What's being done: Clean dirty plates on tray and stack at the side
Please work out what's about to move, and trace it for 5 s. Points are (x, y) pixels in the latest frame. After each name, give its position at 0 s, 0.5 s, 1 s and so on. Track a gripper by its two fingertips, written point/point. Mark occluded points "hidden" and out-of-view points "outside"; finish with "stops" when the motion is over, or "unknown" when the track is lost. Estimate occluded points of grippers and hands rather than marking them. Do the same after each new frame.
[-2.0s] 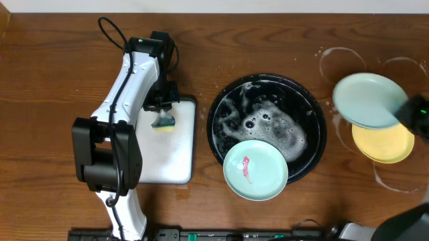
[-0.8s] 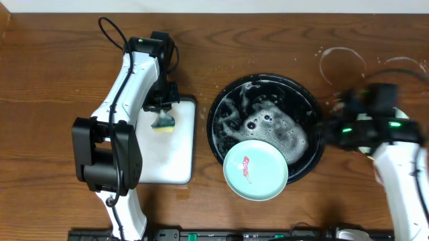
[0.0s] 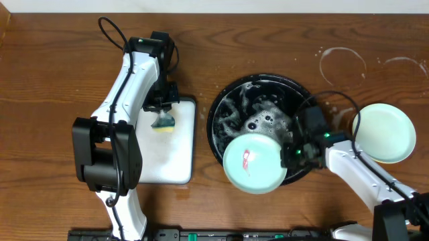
mint green plate: (255, 163) (267, 134) (269, 129) (267, 131) (267, 131) (267, 131) (267, 131) (267, 131) (267, 131) (266, 130) (264, 128)
green and yellow sponge: (163, 116) (160, 114) (161, 121) (167, 133) (182, 127) (198, 120) (215, 115) (240, 120) (265, 124) (271, 121) (268, 114)
robot's left gripper: (161, 112)/(163, 111) (160, 110)/(161, 109) (157, 118)/(159, 117) (165, 127)/(166, 127) (163, 133)/(164, 132) (158, 120)/(160, 119) (213, 112)/(214, 112) (260, 109)/(261, 109) (273, 126)/(274, 126) (260, 119)/(262, 119) (245, 110)/(247, 110)
robot's right gripper: (284, 159)/(284, 159) (300, 126)/(300, 126) (294, 130)/(300, 130) (292, 131)/(302, 132) (290, 132)/(303, 132) (282, 131)/(309, 131) (296, 130)/(296, 130) (296, 130)/(296, 130) (296, 130)/(296, 130) (296, 131)/(296, 131) (293, 131)/(293, 131)

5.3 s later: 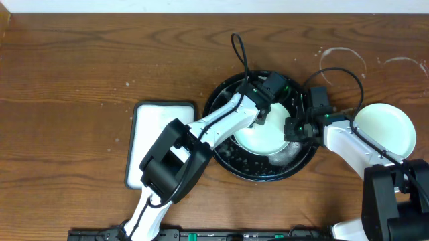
green and yellow sponge: (266, 110) (235, 99) (232, 102) (260, 115) (266, 110) (261, 101) (258, 99) (260, 105) (259, 107) (259, 103) (259, 99)
robot's left gripper: (244, 106)/(245, 106) (218, 87)/(220, 87) (239, 83)/(241, 83) (262, 113)/(263, 113) (258, 97)/(259, 98) (255, 89)/(257, 90) (249, 84)/(250, 85) (260, 106)/(262, 106) (246, 97)/(248, 97) (233, 79)/(235, 79) (253, 89)/(255, 89)

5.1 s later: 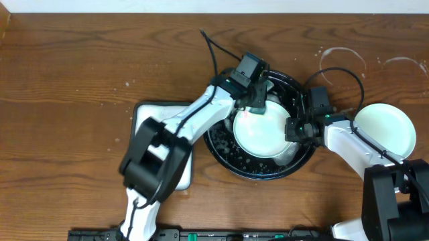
mint green plate: (262, 129) (262, 129) (263, 130) (264, 133) (265, 135) (275, 123) (276, 108) (280, 113) stops
green and yellow sponge: (259, 98) (258, 102) (247, 112) (234, 114) (164, 113) (158, 131) stops
robot's left gripper: (258, 93)/(259, 93) (253, 96)/(255, 97) (244, 112)/(245, 113) (237, 114)/(239, 114) (161, 109)/(163, 109) (153, 128)/(157, 127) (153, 127)/(158, 125) (149, 127)/(162, 124) (143, 129)/(168, 122) stops
robot's right gripper: (293, 131)/(293, 131) (293, 131)/(293, 131) (293, 130)/(293, 130) (294, 130)/(294, 130) (296, 133)/(296, 133) (302, 112)/(302, 112) (295, 103)/(295, 103) (294, 101)/(294, 101) (289, 99)/(289, 99) stops

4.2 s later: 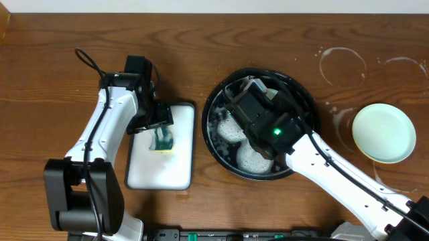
mint green plate: (280, 114) (279, 114) (279, 114) (278, 114) (278, 113) (281, 112) (281, 112) (282, 111) (285, 104) (292, 95) (323, 101)
robot's right gripper: (288, 99)/(288, 99) (288, 99)/(288, 99) (286, 100)/(286, 100) (289, 102)/(289, 102) (287, 99)/(287, 99) (290, 96)/(290, 96) (290, 96)/(290, 96) (292, 96)/(292, 96) (311, 96)/(311, 96) (320, 86)/(320, 86) (361, 101)/(361, 101)

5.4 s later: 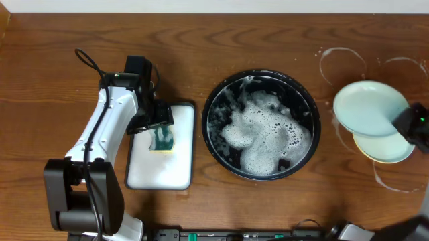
mint green plate: (371, 109) (385, 133) stops
robot's left gripper: (143, 129)/(168, 122) (143, 129)/(168, 122) (143, 129)/(168, 122) (143, 129)/(168, 122) (143, 129)/(168, 122) (143, 129)/(168, 122) (143, 129)/(168, 122) (143, 129)/(168, 122) (149, 131)/(176, 126) (119, 126)/(148, 121) (119, 139)/(146, 134)
robot's right gripper: (405, 128)/(405, 128) (403, 136)/(413, 155) (334, 101)/(356, 106) (291, 118)/(319, 112) (298, 135)/(335, 110) (295, 159)/(329, 141) (291, 149)/(326, 132) stops

